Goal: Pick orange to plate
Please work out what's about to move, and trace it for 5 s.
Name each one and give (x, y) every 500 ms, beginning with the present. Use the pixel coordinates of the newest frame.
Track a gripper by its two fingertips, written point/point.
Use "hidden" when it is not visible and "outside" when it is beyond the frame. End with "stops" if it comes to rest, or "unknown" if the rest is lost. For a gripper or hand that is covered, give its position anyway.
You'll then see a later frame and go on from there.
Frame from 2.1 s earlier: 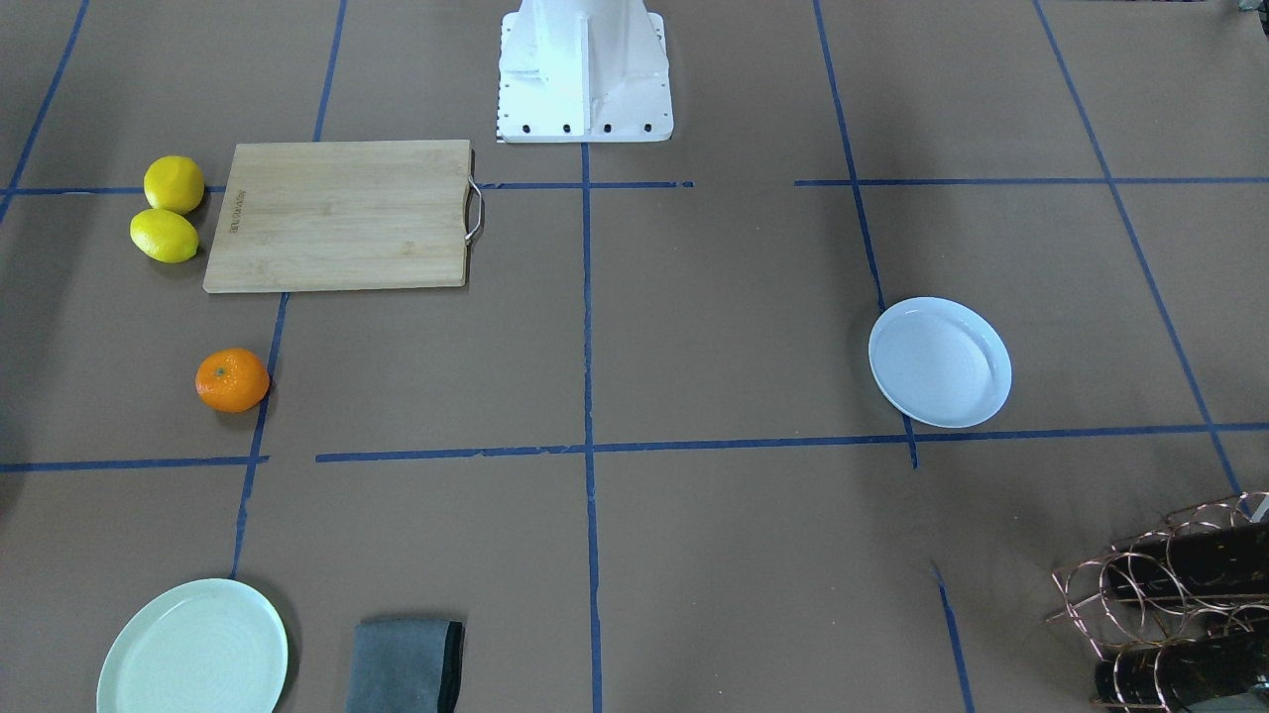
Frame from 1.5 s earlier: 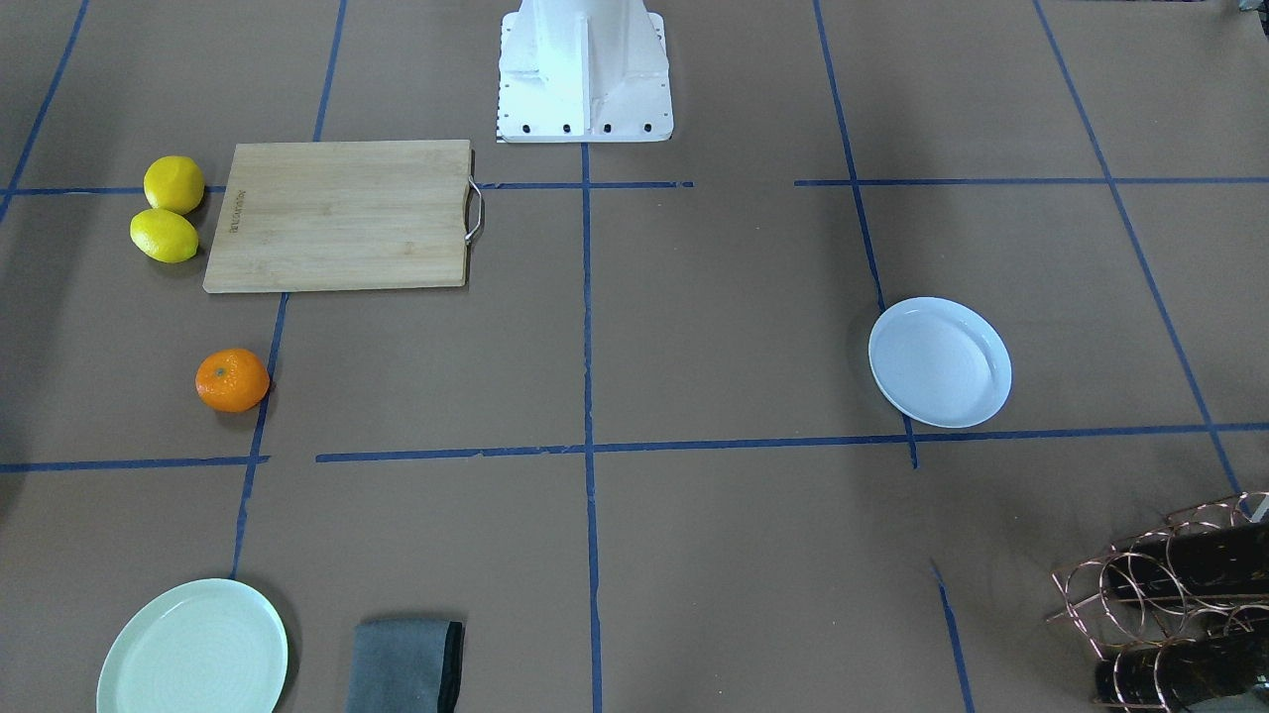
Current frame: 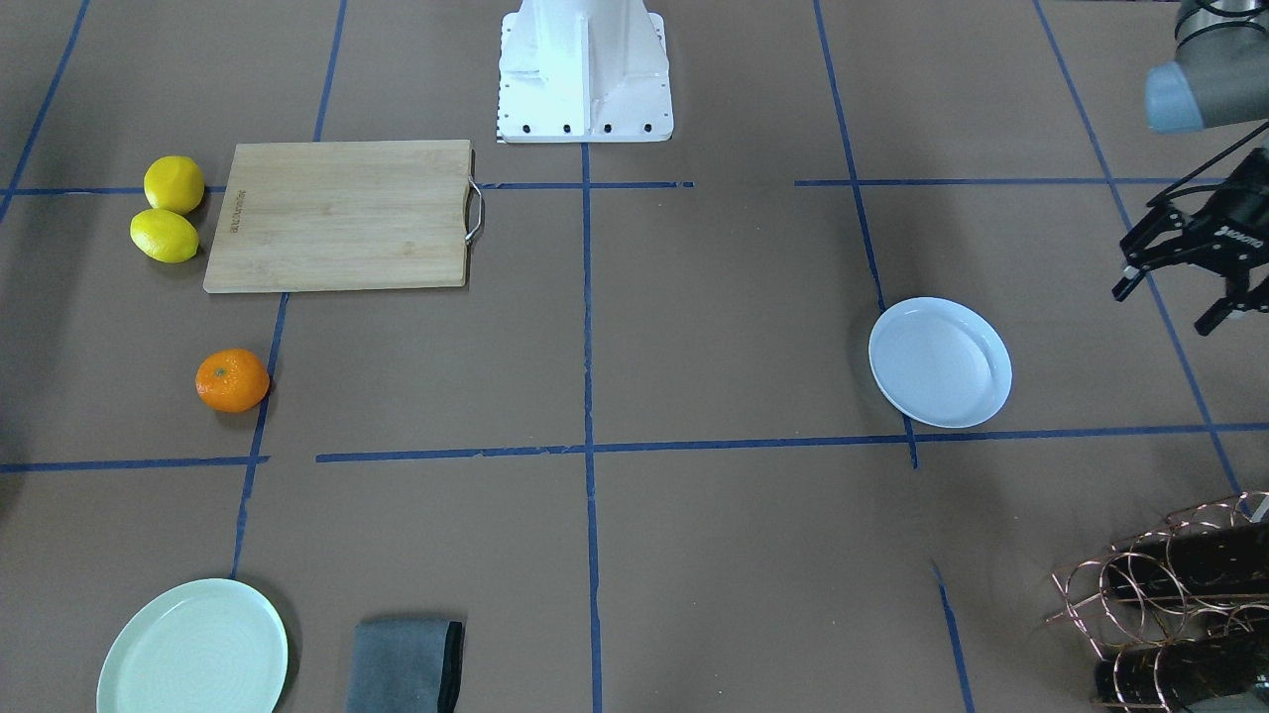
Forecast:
pale blue plate: (940, 362) (940, 362) (940, 362) (940, 362) (940, 362) (885, 366) (809, 368) (671, 348) (587, 337) stops
robot's left gripper: (1204, 332)/(1124, 300) (1066, 347)/(1019, 341) (1040, 356)/(1008, 354) (1025, 366)/(996, 365) (1009, 367)/(993, 367) (977, 365)/(975, 364) (883, 382)/(881, 382) (708, 359)/(707, 359) (648, 350)/(646, 349) (661, 351)/(631, 343) (770, 353)/(702, 326)

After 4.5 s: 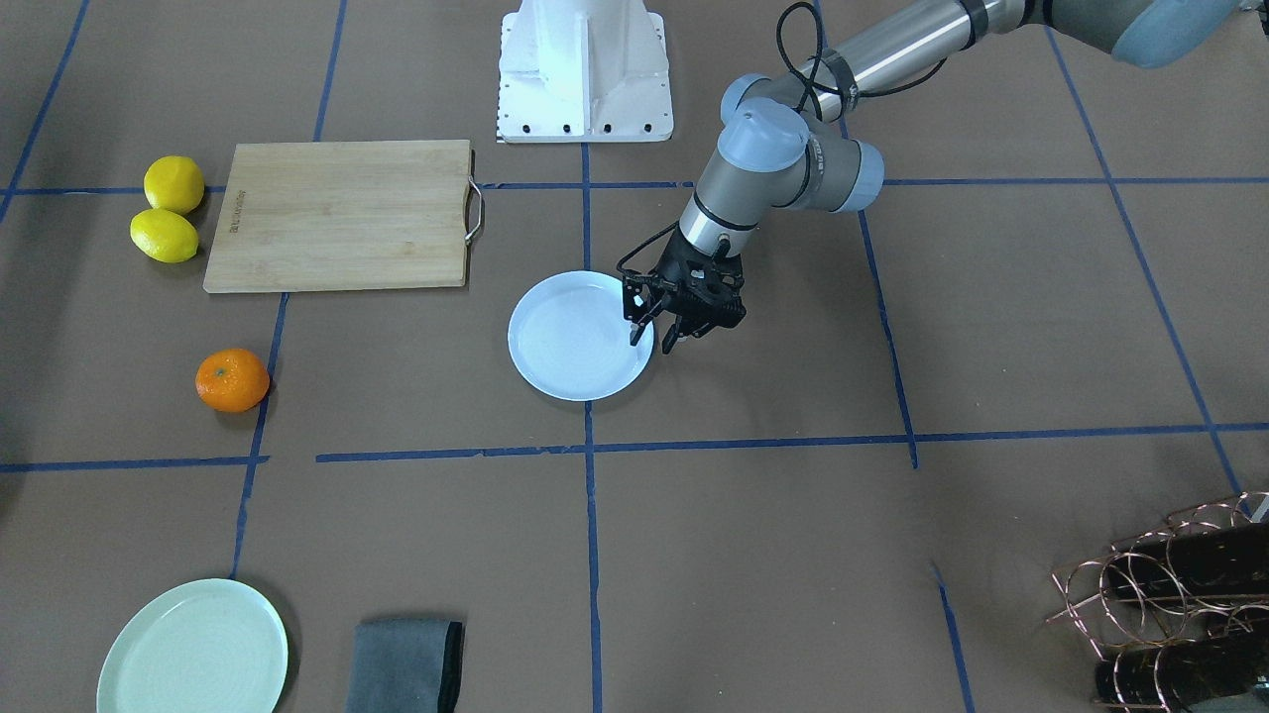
orange: (232, 380) (232, 380) (232, 380) (232, 380) (232, 380) (232, 380) (232, 380) (232, 380) (232, 380) (232, 380) (284, 379)
robot's left gripper: (660, 351)/(631, 343) (769, 353)/(701, 326) (1072, 372)/(980, 337) outside outside stops
robot's right gripper: outside outside outside outside outside (132, 310)/(43, 330) (230, 356)/(149, 373) (250, 378)/(172, 395) (261, 380)/(183, 395) (273, 380)/(197, 395) (303, 384)/(242, 397)

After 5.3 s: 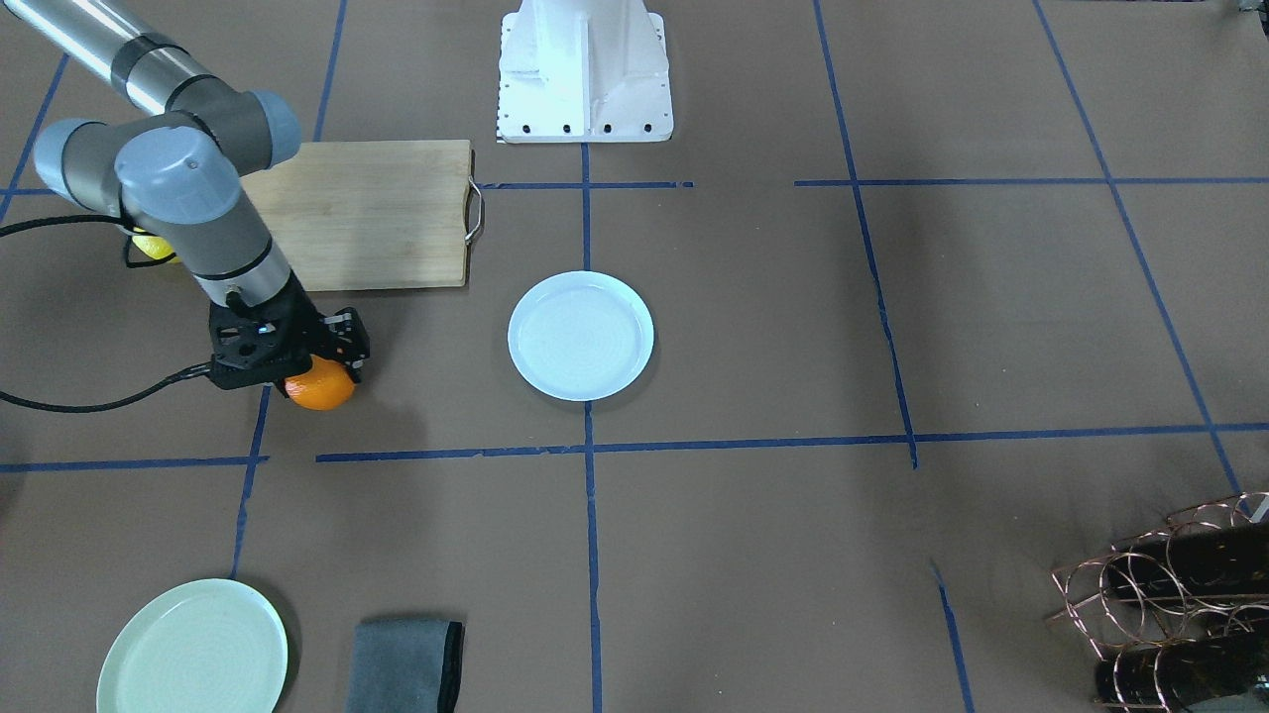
orange: (319, 378) (477, 360) (585, 345) stops
robot's right gripper: (408, 377)/(346, 388) (572, 359)/(511, 359) (617, 353)/(560, 350) (613, 349)/(555, 345) (609, 326)/(534, 324) (418, 336)/(328, 351) (89, 342)/outside outside outside stops

